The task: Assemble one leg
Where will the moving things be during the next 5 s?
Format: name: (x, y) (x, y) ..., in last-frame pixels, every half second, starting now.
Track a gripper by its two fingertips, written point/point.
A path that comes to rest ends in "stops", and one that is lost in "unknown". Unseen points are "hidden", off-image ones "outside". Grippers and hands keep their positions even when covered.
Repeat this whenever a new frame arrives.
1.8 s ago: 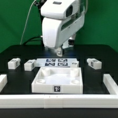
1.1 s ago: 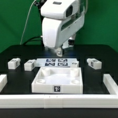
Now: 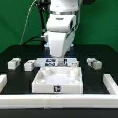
white square tabletop: (58, 80) (58, 80) (58, 80) (58, 80) (58, 80) (57, 80) (57, 81) (61, 82) (69, 84) (79, 86) (81, 86)
gripper: (62, 64)/(66, 56) (63, 67)/(64, 60) (63, 68)/(64, 62) (61, 72)/(63, 64) (61, 74)/(62, 66) (61, 71)/(62, 70) (61, 71)/(61, 70) (62, 72)/(62, 71) (73, 74)/(73, 73) (83, 75)/(83, 75) (82, 77)/(82, 74)

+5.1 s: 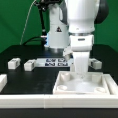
gripper: (82, 77)/(82, 73) (82, 79)/(82, 72) (82, 72)/(83, 65) (81, 63)/(85, 58) (80, 64)/(89, 59) (89, 62)/(102, 59) (90, 61)/(103, 58) (91, 60)/(104, 58) (89, 64)/(101, 61) (90, 65)/(101, 63) (93, 64)/(98, 63)

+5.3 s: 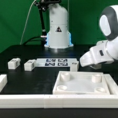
white table leg with tags: (94, 64) (94, 55) (96, 53) (97, 51) (98, 53) (100, 55) (102, 59) (105, 63) (103, 66) (102, 70) (102, 73)
gripper: (93, 64)/(98, 63) (92, 54)/(98, 53) (94, 55)/(100, 54) (94, 48)/(100, 47) (95, 51)/(101, 50) (96, 53)/(104, 52) (96, 55)/(103, 53) (102, 62)/(110, 60) (97, 63)/(106, 62) (97, 67)/(105, 65) (97, 70)/(105, 68)

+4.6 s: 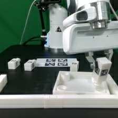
white table leg with tags: (102, 71) (103, 74) (102, 76) (102, 77) (102, 79) stops
gripper: (97, 68)/(105, 66) (97, 70)/(105, 69) (99, 71)/(107, 70) (100, 74)/(108, 73) (100, 74)/(108, 73) (95, 75)/(113, 73) (95, 75)/(113, 73) (95, 75)/(113, 71) (95, 76)/(113, 71) (94, 77)/(110, 73) (98, 76)/(106, 74)

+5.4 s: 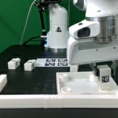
gripper: (99, 75)/(109, 74) (100, 74)/(110, 76) (100, 74)/(109, 77) (96, 74)/(117, 77) (95, 76)/(117, 74) (98, 76)/(114, 74) (101, 75)/(111, 75) (99, 75)/(108, 77) (100, 74)/(107, 77) (98, 72)/(111, 79) (95, 74)/(117, 77)

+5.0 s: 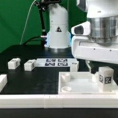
white table leg with tags: (106, 80) (106, 80) (106, 80) (103, 80) (104, 80) (105, 80) (105, 80) (105, 80) (105, 80) (105, 80) (104, 80)
gripper: (95, 74)/(117, 77) (95, 75)/outside (93, 77)/(113, 75) (98, 76)/(108, 76) (99, 76)/(110, 76) (102, 75)/(110, 77) (101, 74)/(111, 78) (97, 74)/outside (92, 77)/(115, 75) (95, 77)/(112, 75) (99, 76)/(110, 76)

